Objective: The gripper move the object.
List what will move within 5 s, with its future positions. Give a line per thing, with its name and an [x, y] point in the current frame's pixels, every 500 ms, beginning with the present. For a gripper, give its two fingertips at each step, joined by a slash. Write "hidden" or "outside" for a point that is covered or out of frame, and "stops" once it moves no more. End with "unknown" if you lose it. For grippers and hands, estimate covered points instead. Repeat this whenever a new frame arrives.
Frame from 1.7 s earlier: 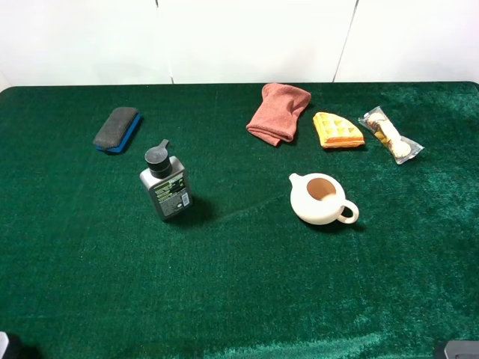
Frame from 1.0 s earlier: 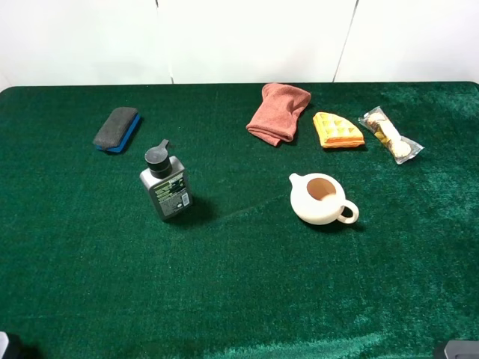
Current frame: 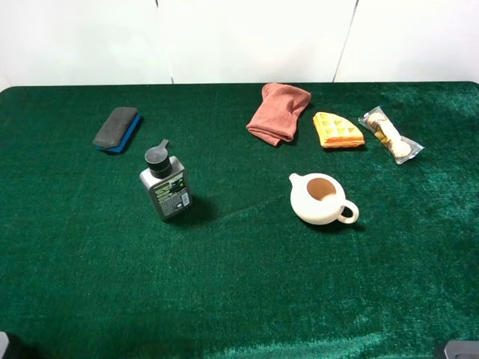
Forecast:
black robot gripper: outside outside outside outside [65, 106]/[12, 101] [101, 115]/[45, 110] [126, 127]/[77, 121] [134, 134]/[91, 128] [129, 137]/[102, 131] [126, 135]/[106, 129] [124, 129]/[103, 123]

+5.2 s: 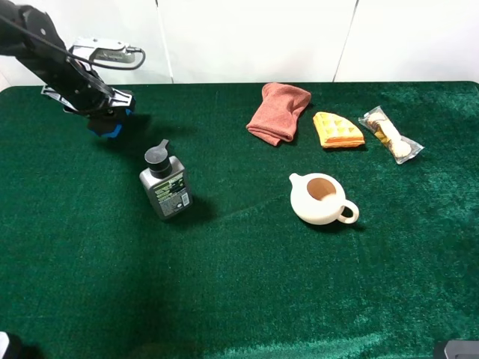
grey and blue board eraser: [112, 114] [99, 99] [77, 81] [64, 88] [90, 91] [134, 108] [172, 128] [198, 166] [218, 197] [213, 225] [218, 236]
black robot gripper: [122, 122]/[100, 116] [111, 108]/[87, 100] [93, 91]/[66, 82] [82, 100]/[53, 87] [107, 105]/[79, 88] [148, 126]/[124, 105] [183, 150]/[161, 127] [210, 186]/[189, 161] [228, 216]/[207, 192] [223, 238]/[204, 217] [226, 249]/[210, 227]

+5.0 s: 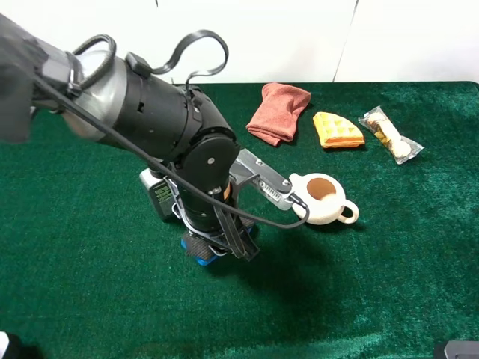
black robot gripper: [227, 250]/[210, 228] [232, 249]/[215, 226] [238, 259]/[205, 217] [242, 249]/[195, 199] [249, 226]/[186, 169] [232, 199]/[160, 136] [164, 151]/[79, 89] [99, 105]/[0, 60] outside outside outside

